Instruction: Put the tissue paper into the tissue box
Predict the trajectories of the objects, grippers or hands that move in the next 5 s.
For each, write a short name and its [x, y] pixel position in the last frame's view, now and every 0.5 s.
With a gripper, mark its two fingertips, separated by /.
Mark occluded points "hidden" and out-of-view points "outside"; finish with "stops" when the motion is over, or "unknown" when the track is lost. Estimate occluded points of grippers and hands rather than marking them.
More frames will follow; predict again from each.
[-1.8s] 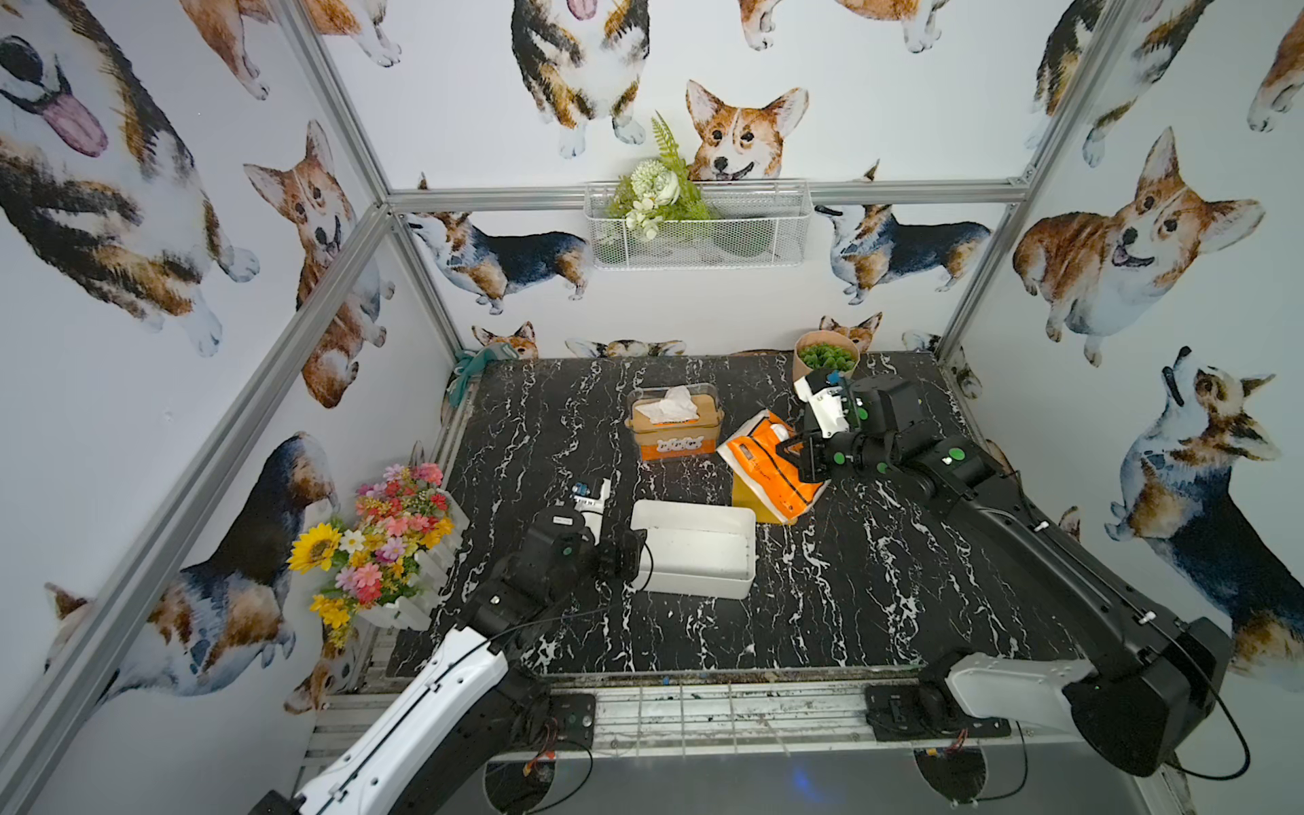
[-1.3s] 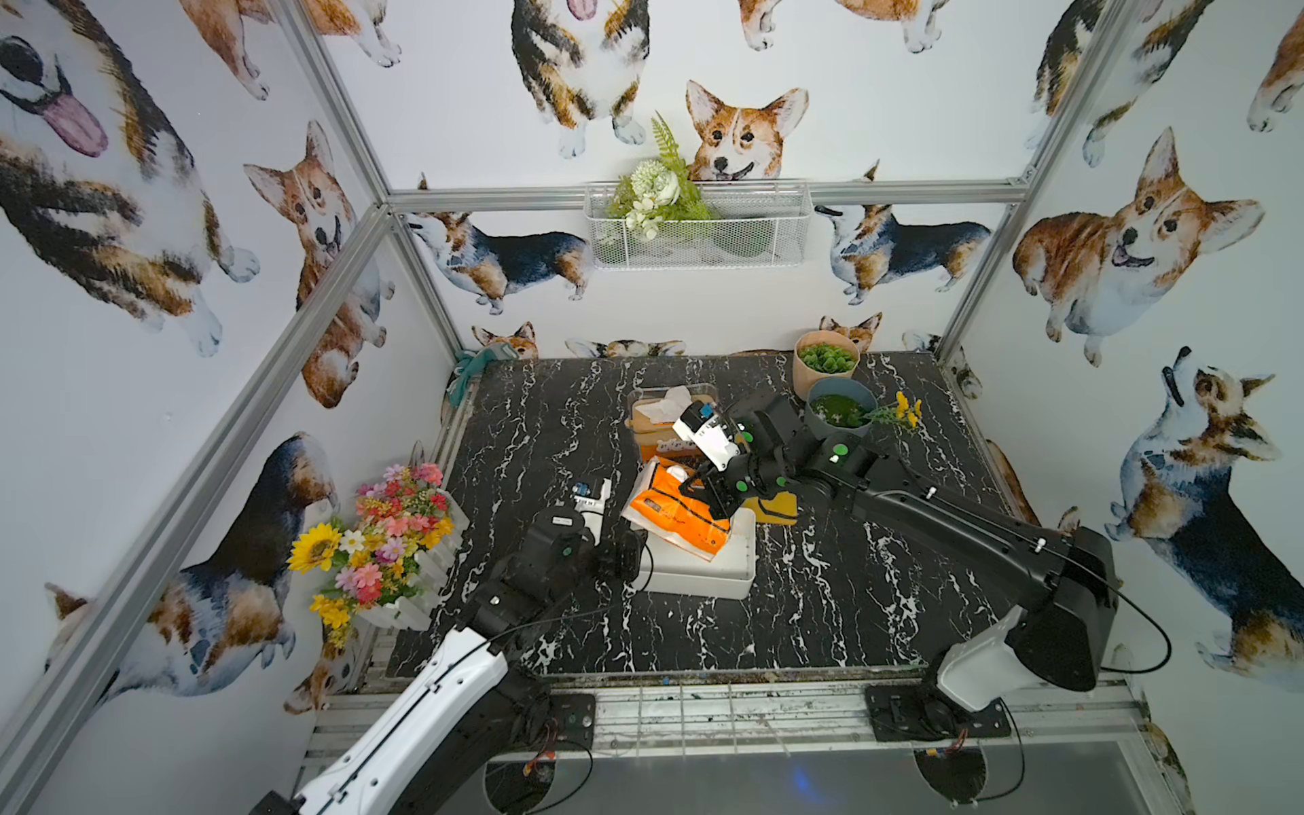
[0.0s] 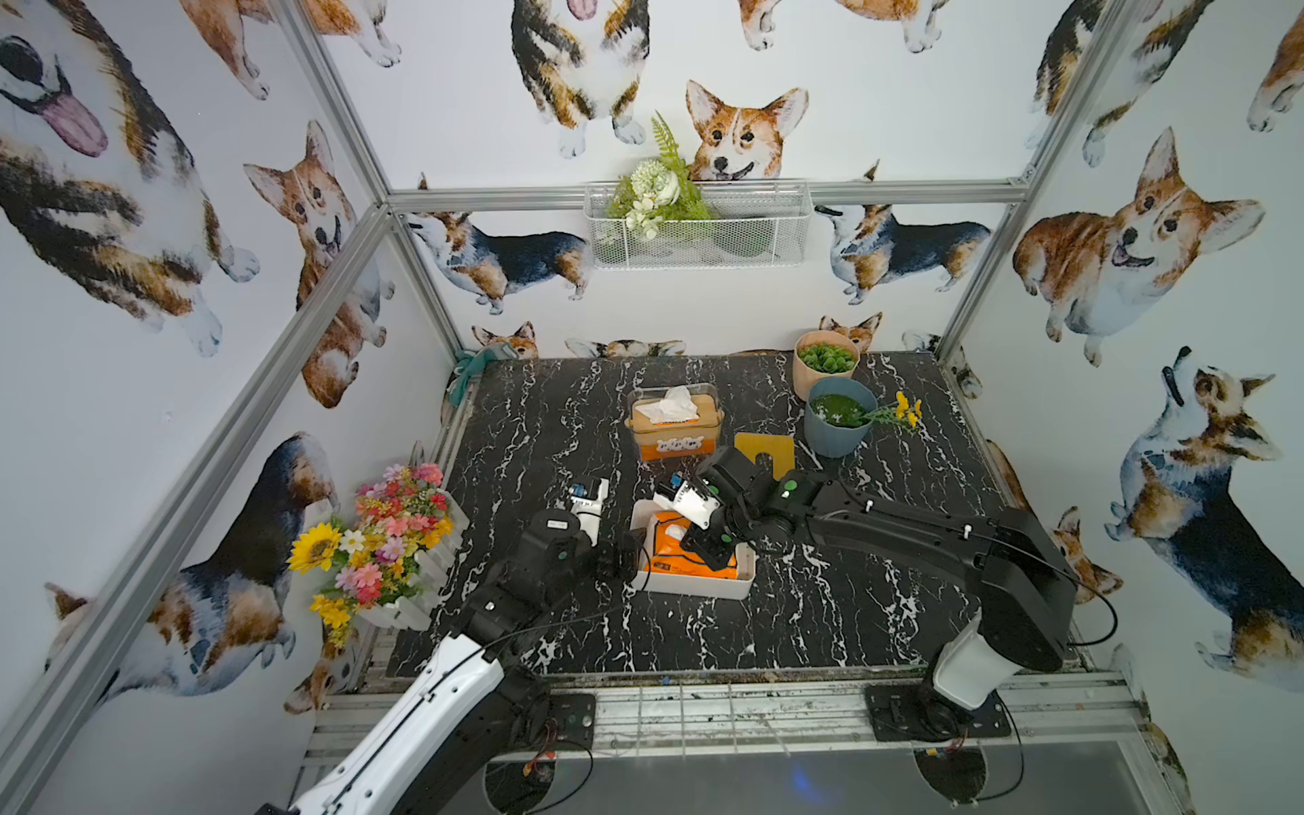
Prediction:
robot's right gripper: [684, 547]/[684, 546] [674, 533]/[694, 498] [694, 530]/[716, 503] [691, 537]/[709, 517] [704, 544]/[707, 540] [705, 533]/[706, 533] [712, 495]/[744, 470] [755, 479]/[800, 476] [771, 488]/[808, 490] [771, 479]/[802, 482] [774, 473]/[802, 476]

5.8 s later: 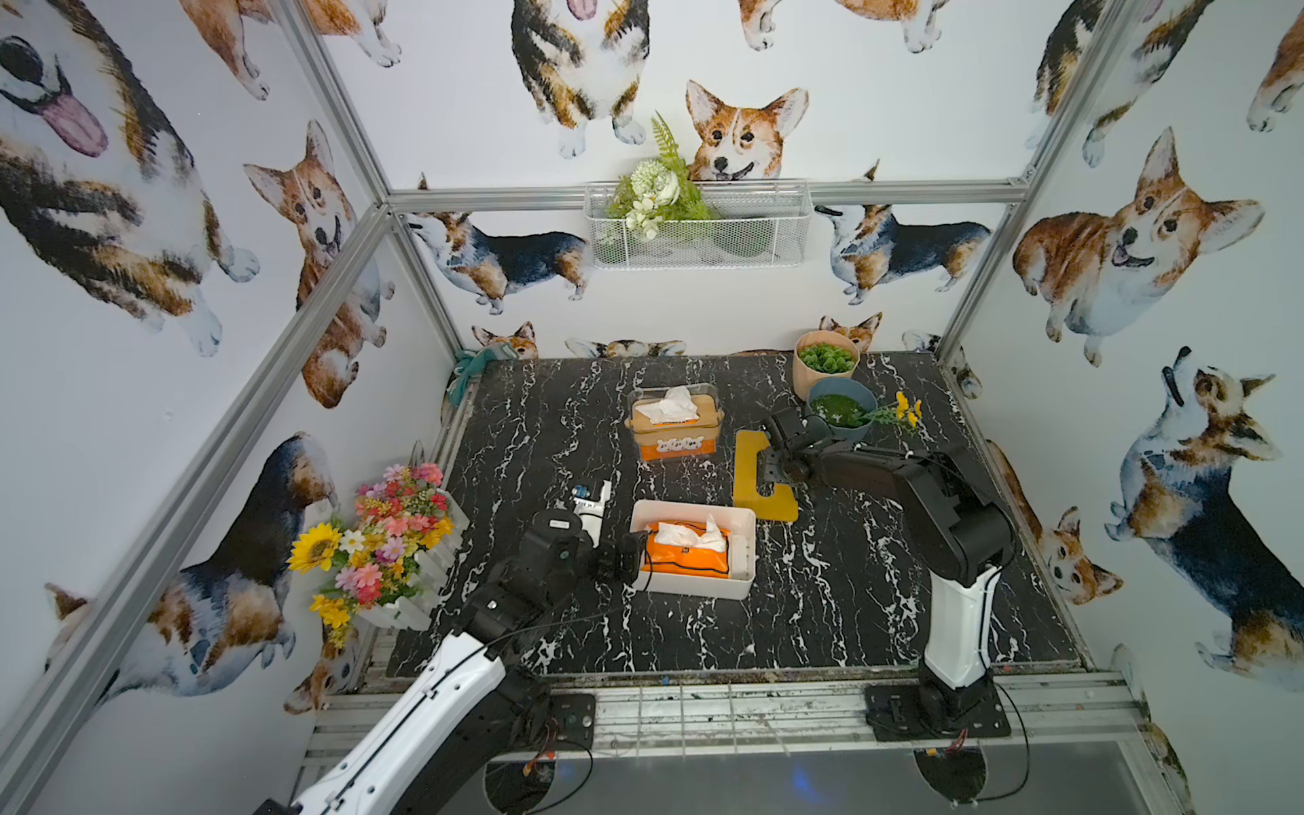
yellow slotted lid: [764, 475] [763, 478] [765, 471] [758, 457] [740, 485] [722, 524] [708, 551] [703, 551] [705, 528] [703, 501] [703, 494]
robot's left gripper: [597, 524]/[645, 536] [597, 524]/[645, 536] [597, 524]/[645, 536] [603, 521]/[651, 533] [617, 488]/[655, 493] [638, 494]/[662, 495] [663, 515]/[672, 515] [672, 528]/[673, 528] [664, 500]/[665, 500] [654, 476]/[654, 475] [652, 473]/[651, 472]
robot's right gripper: [777, 472]/[797, 474] [774, 476]/[793, 477] [775, 460]/[795, 461] [771, 442]/[793, 441] [739, 463]/[759, 454] [721, 504]/[737, 489] [708, 529]/[720, 509] [708, 516]/[712, 509] [713, 498]/[739, 472] [775, 486]/[787, 489] [764, 499]/[762, 506]

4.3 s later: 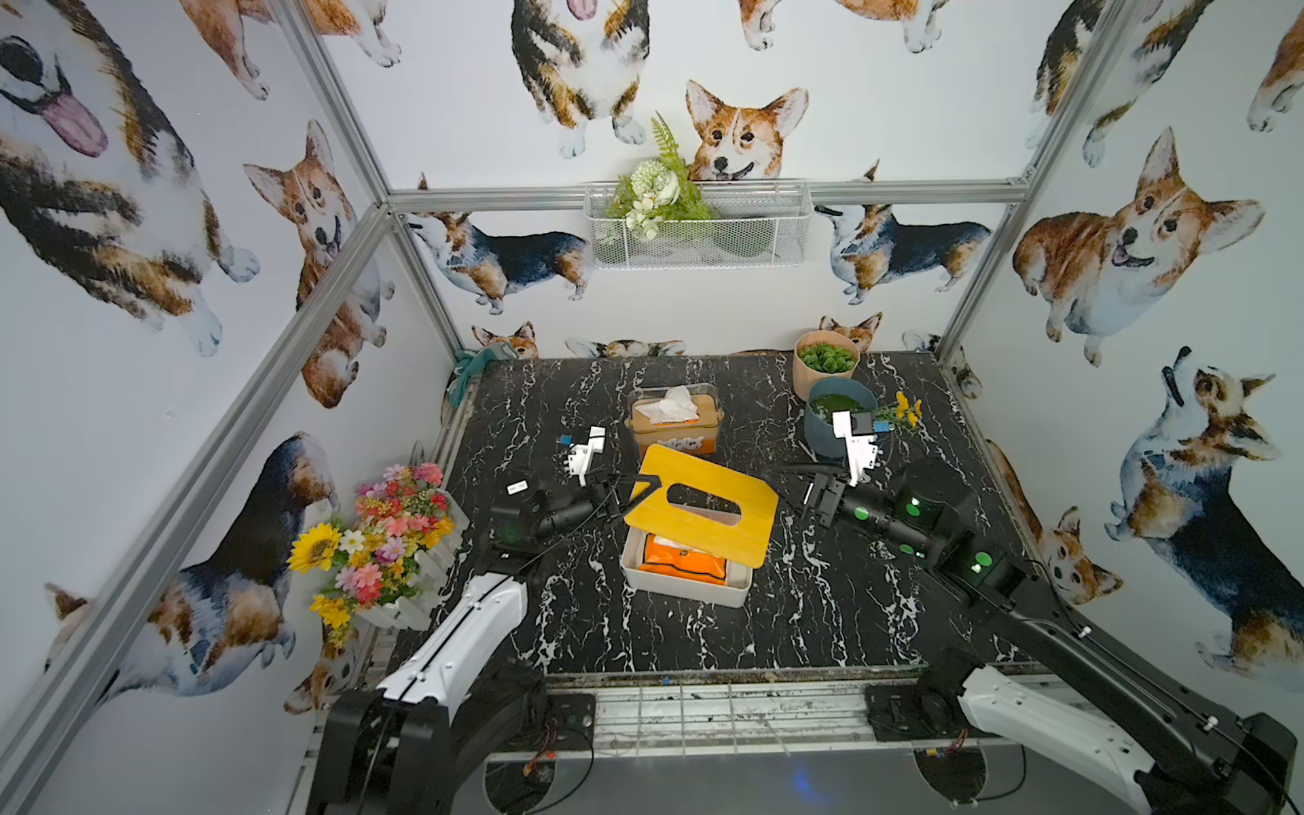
yellow slotted lid: [703, 503] [703, 496] [703, 490] [700, 498] [696, 516] [692, 534] stops
robot's left gripper: [657, 485]/[657, 484] [653, 472]/[653, 470] [653, 473]/[653, 472] [642, 478]/[653, 470] [613, 496]/[646, 488] [615, 511]/[648, 502] [618, 519]/[650, 509] [618, 523]/[650, 513] [622, 529]/[653, 517] stops
robot's right gripper: [764, 472]/[782, 466] [765, 505]/[768, 513] [755, 500]/[754, 502] [757, 519]/[757, 520] [743, 543]/[743, 544] stops

